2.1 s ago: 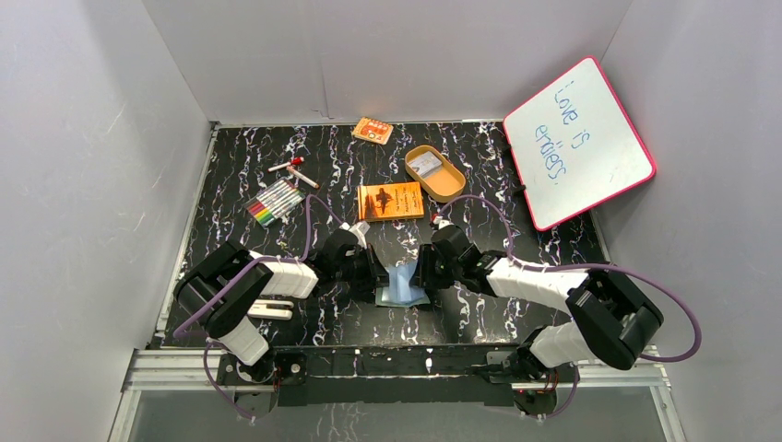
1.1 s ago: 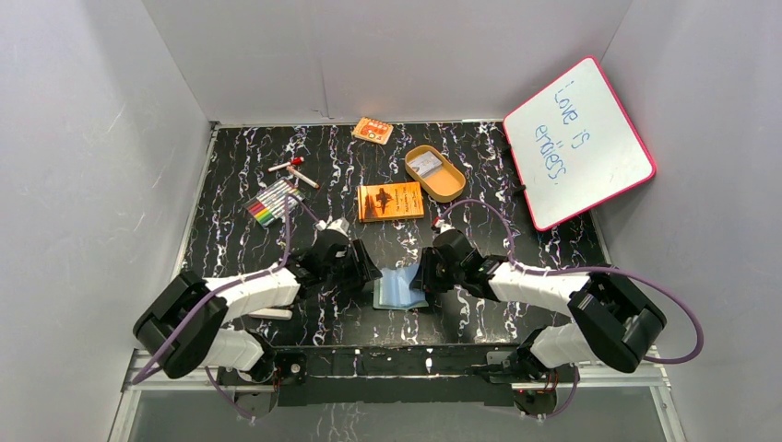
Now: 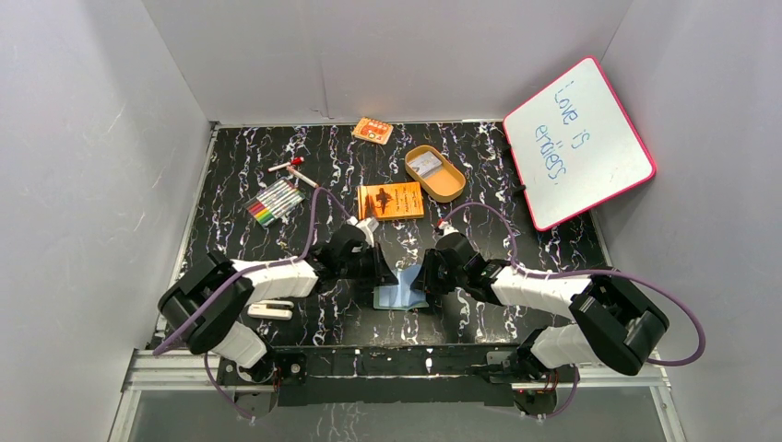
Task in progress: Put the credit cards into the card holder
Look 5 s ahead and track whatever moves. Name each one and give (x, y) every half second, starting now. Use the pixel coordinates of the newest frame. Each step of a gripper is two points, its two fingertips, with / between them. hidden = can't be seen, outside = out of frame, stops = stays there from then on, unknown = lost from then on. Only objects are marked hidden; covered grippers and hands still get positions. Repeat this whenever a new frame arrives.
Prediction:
robot's left gripper: (396, 281)/(398, 281) (396, 286)/(398, 286) (396, 285)/(398, 285) (396, 285)/(397, 285) (389, 285)/(398, 283) (393, 285)/(401, 284) (405, 282)/(412, 280) (408, 283)/(414, 282) (402, 282)/(409, 281) stops
robot's right gripper: (413, 286)/(417, 287) (415, 289)/(428, 290) (405, 274)/(417, 273) (403, 292)/(412, 292) (405, 291)/(416, 293) (410, 291)/(421, 292) (411, 290)/(425, 292) (411, 297)/(420, 298) (429, 297)/(434, 298) (445, 300)/(454, 301) (398, 283)/(409, 280)

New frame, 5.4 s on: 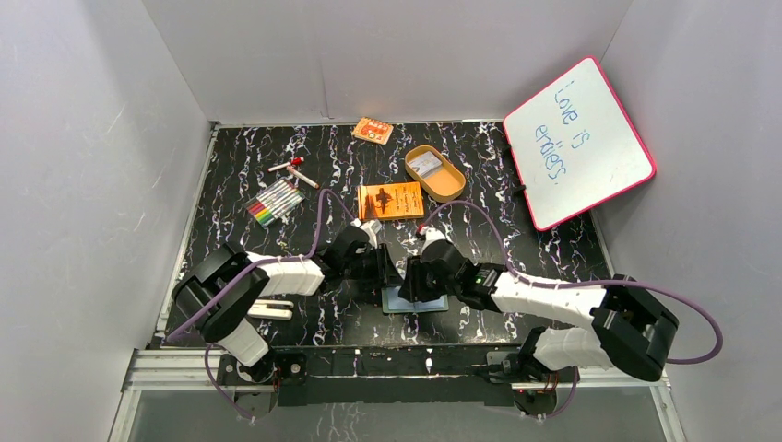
orange oval tray: (435, 173) (435, 173) (435, 173) (435, 173) (435, 173) (435, 173) (436, 175) (445, 189) stops
silver credit card: (424, 164) (424, 164) (424, 164) (424, 164) (424, 164) (424, 164) (425, 165) (436, 178) stops
robot's left gripper: (396, 284)/(403, 282) (393, 285)/(402, 283) (387, 281)/(398, 279) (375, 271)/(390, 269) (331, 253)/(356, 247) (326, 261)/(351, 255) (329, 264)/(354, 258) (332, 265)/(357, 260) stops
robot's right gripper: (400, 293)/(409, 291) (412, 291)/(421, 291) (415, 291)/(424, 292) (421, 278)/(436, 277) (440, 176)/(454, 181) (423, 169)/(439, 172) (424, 186)/(437, 186) (441, 212)/(454, 211) (437, 186)/(455, 194) stops

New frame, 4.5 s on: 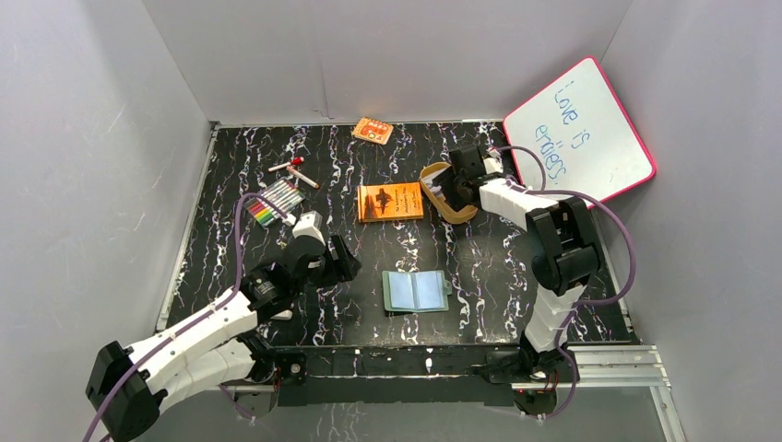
silver credit card: (439, 182) (439, 182) (439, 182) (439, 182) (440, 183) (440, 182) (439, 181) (440, 181) (436, 162) (435, 257) (427, 280)
robot's left gripper: (335, 269)/(359, 263) (337, 268)/(362, 263) (337, 269)/(362, 264) (337, 269)/(362, 264) (338, 269)/(362, 265) (338, 269)/(362, 265) (339, 269)/(363, 264) (339, 267)/(364, 262) (335, 264)/(360, 260) (357, 275)/(378, 276) (369, 291)/(389, 289)
robot's right gripper: (437, 184)/(448, 200) (440, 181)/(449, 197) (443, 181)/(451, 195) (444, 184)/(450, 194) (447, 189)/(451, 195) (449, 189)/(449, 190) (450, 185)/(450, 185) (453, 176)/(453, 176) (441, 161)/(441, 161) (441, 254)/(441, 254) (435, 277)/(435, 277)

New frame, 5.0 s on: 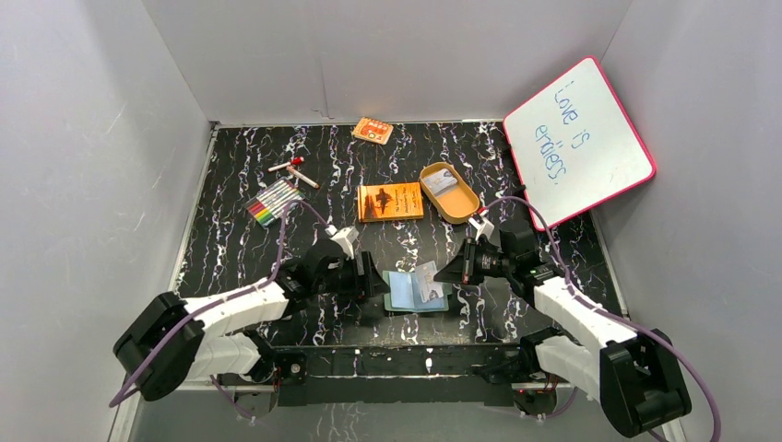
silver credit card: (426, 281) (425, 283) (423, 287) (421, 290) (418, 290) (414, 291) (411, 293) stops
robot's left gripper: (369, 291)/(389, 289) (376, 295)/(388, 294) (382, 294)/(386, 293) stops
robot's right gripper: (435, 276)/(435, 276) (433, 277)/(433, 277) (430, 281)/(430, 281) (427, 283)/(427, 283) (425, 283)/(425, 283) (420, 285)/(420, 285) (418, 290)/(418, 290) (417, 291)/(417, 291) (417, 289)/(417, 289) (410, 293)/(414, 294) (408, 292)/(415, 295)

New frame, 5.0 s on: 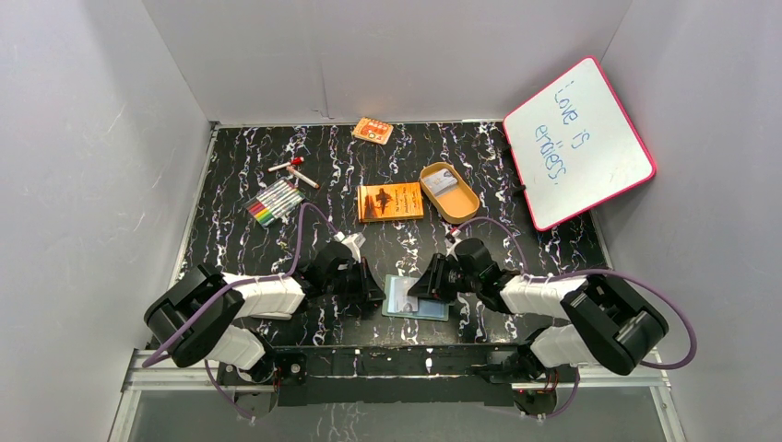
robot's left gripper: (384, 295)/(385, 295) (383, 297)/(385, 296) (381, 293)/(382, 292) (375, 287)/(377, 287) (372, 284)/(374, 284) (379, 279)/(381, 279) (335, 267)/(361, 261) (322, 269)/(351, 260) stops
robot's right gripper: (409, 292)/(415, 295) (400, 295)/(406, 297) (402, 288)/(412, 290) (413, 285)/(424, 287) (426, 293)/(436, 295) (432, 288)/(444, 289) (457, 190)/(472, 201) (441, 169)/(452, 182) (440, 177)/(449, 190) (440, 184)/(447, 192) (442, 186)/(446, 192)

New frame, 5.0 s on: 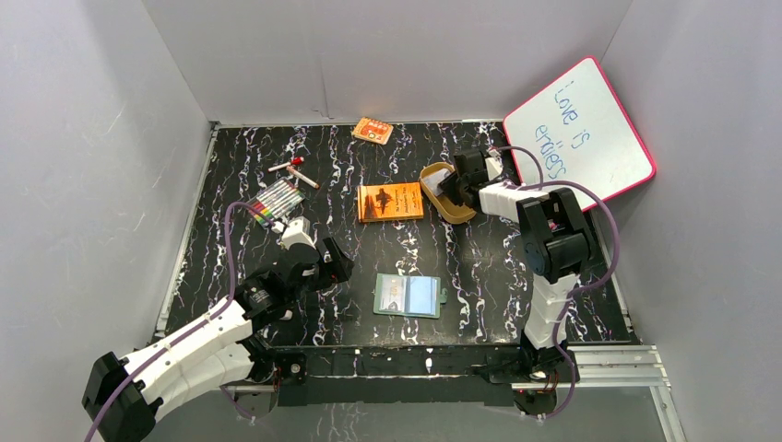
silver credit card: (440, 182) (440, 182) (439, 181) (439, 214) (440, 256) (441, 285) (442, 291) (441, 292) (439, 295) (430, 297) (423, 299)
robot's left gripper: (323, 271)/(352, 262) (323, 271)/(352, 262) (324, 270)/(353, 262) (321, 269)/(350, 260) (333, 267)/(360, 261) (358, 282)/(382, 277) (361, 287)/(384, 280) (363, 292)/(384, 285) stops
robot's right gripper: (442, 186)/(446, 192) (444, 186)/(446, 187) (447, 181)/(447, 181) (456, 160)/(456, 160) (446, 209)/(446, 209) (446, 286)/(446, 286) (449, 292)/(449, 292) (447, 293)/(447, 293) (444, 295)/(444, 295) (435, 296)/(435, 296) (424, 299)/(424, 299)

